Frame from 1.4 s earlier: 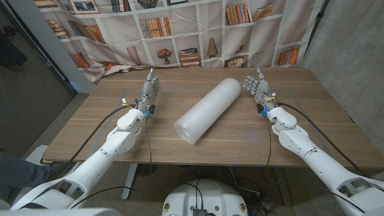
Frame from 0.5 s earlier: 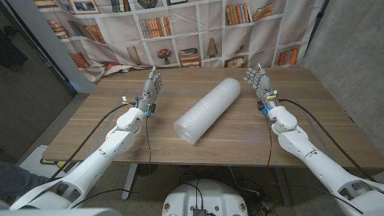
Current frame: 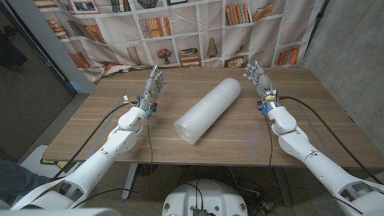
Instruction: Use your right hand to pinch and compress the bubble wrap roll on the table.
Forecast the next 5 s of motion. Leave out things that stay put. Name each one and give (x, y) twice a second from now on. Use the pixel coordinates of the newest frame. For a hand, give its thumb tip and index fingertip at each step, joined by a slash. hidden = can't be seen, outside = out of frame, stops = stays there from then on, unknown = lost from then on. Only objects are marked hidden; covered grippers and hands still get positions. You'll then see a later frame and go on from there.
right robot hand: (256, 61)/(248, 64) (250, 63)/(245, 61) (243, 64)/(242, 59) (237, 66)/(238, 57) (232, 68)/(232, 58) (227, 73)/(228, 60) (222, 78)/(224, 62) (218, 82)/(219, 65) (216, 88)/(214, 68) (215, 94)/(210, 72) (215, 99)/(207, 77)

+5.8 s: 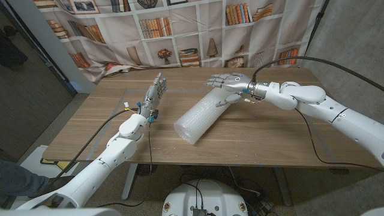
right robot hand: (216, 106)/(205, 84) (217, 110)/(204, 89) (217, 113)/(203, 93) (216, 113)/(202, 95) (216, 114)/(202, 97) (215, 114)/(202, 98) (215, 114)/(203, 99) (214, 113)/(203, 100) stops

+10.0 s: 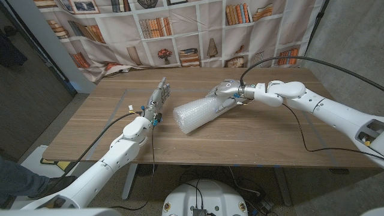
right robot hand: (216, 112)/(205, 97) (217, 112)/(205, 96) (218, 112)/(204, 95) (218, 111)/(205, 93) (219, 111)/(205, 92) (220, 110)/(207, 91) (220, 108)/(209, 88) (221, 100)/(213, 78) (227, 88)/(225, 69) (232, 76)/(237, 60) (241, 69)/(245, 58)

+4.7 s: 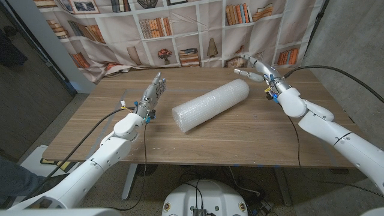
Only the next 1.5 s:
right robot hand: (235, 71)/(242, 56) (245, 68)/(247, 59) (255, 65)/(253, 62) (266, 62)/(258, 65)

